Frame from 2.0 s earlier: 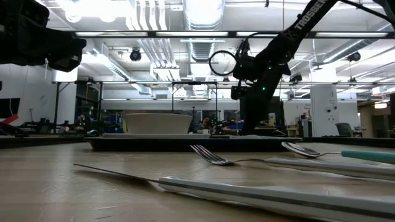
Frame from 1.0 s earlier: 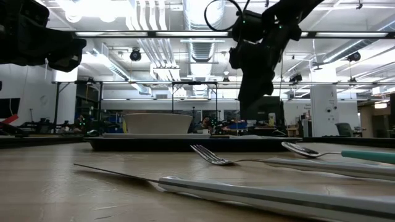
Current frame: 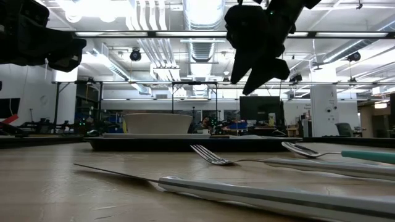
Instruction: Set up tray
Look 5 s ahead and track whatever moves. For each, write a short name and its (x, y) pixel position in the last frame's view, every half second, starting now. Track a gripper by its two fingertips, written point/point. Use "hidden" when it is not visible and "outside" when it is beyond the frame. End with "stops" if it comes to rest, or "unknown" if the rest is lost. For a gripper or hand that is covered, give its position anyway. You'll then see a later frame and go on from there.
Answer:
silver fork: (302, 164) (302, 164) (302, 164) (302, 164) (302, 164) (302, 164) (302, 164) (302, 164) (303, 164) (305, 164) (312, 163)
robot's right gripper: (233, 85)/(243, 95) (228, 96)/(240, 103) (214, 92)/(228, 102) (238, 89)/(254, 102) (251, 83)/(269, 97) (238, 79)/(257, 93) (265, 107)/(282, 116) (281, 137)/(298, 143) (300, 164)/(315, 167) (320, 174)/(323, 174) (314, 171)/(315, 172)

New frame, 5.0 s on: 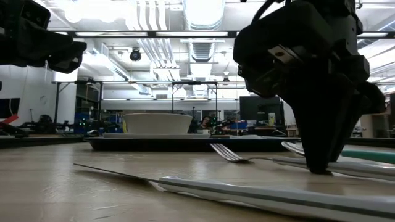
silver fork: (312, 163) (282, 134) (249, 120) (239, 118) (244, 113) (250, 124) (250, 132) (250, 137) stops
robot's right gripper: (314, 171)/(315, 172) (269, 136)/(270, 136) (232, 124)/(233, 124) (241, 118)/(242, 119) (240, 116)/(241, 116) (249, 126)/(250, 126) (250, 133)/(251, 133) (249, 141)/(250, 141) (251, 143)/(252, 143) (249, 143)/(254, 144) (244, 139)/(250, 140)

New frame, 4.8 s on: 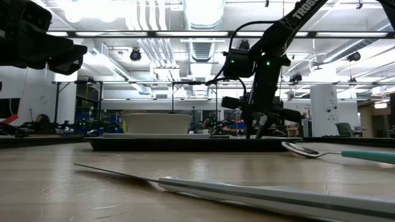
robot's right gripper: (248, 142)/(254, 144) (239, 132)/(245, 133) (226, 119)/(231, 121) (221, 113)/(226, 115) (218, 106)/(222, 108) (228, 105)/(232, 109) (254, 106)/(258, 109) (286, 107)/(290, 109) (311, 108)/(316, 111) (308, 107)/(313, 110) (312, 107)/(318, 110)

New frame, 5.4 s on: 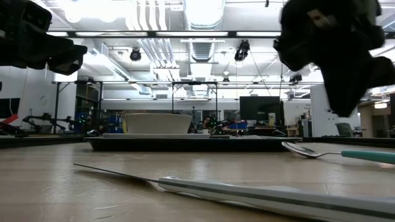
spoon with teal handle: (344, 154) (344, 154) (344, 154) (344, 154) (344, 154) (344, 154) (342, 154) (336, 144) (285, 110) (260, 118) (250, 120)
robot's right gripper: (335, 114)/(339, 117) (346, 125)/(350, 128) (360, 145)/(366, 147) (355, 146)/(360, 148) (360, 162)/(366, 164) (351, 161)/(355, 163) (349, 161)/(352, 162) (338, 150)/(339, 151) (264, 110)/(265, 111) (248, 118)/(250, 119) (244, 120)/(246, 121)

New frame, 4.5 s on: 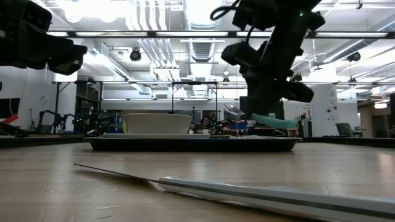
spoon with teal handle: (260, 118) (250, 120) (241, 126) (235, 131) (233, 132) (236, 135) (236, 138) stops
robot's right gripper: (248, 118)/(250, 119) (244, 120)/(246, 121) (236, 131)/(237, 131) (235, 129)/(236, 130) (230, 134)/(231, 135) (234, 137)/(236, 138) (237, 145)/(238, 145) (233, 144)/(235, 144) (233, 144)/(235, 145) (232, 144)/(237, 145) (233, 142)/(238, 143)

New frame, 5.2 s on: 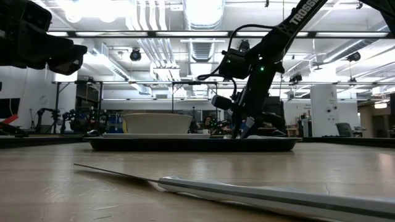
robot's right gripper: (233, 141)/(238, 143) (233, 137)/(237, 138) (227, 127)/(231, 129) (217, 123)/(222, 125) (214, 118)/(219, 122) (217, 95)/(223, 100) (219, 51)/(225, 57) (221, 59)/(230, 69) (207, 86)/(218, 92) (161, 74)/(175, 84) (176, 99)/(190, 107)

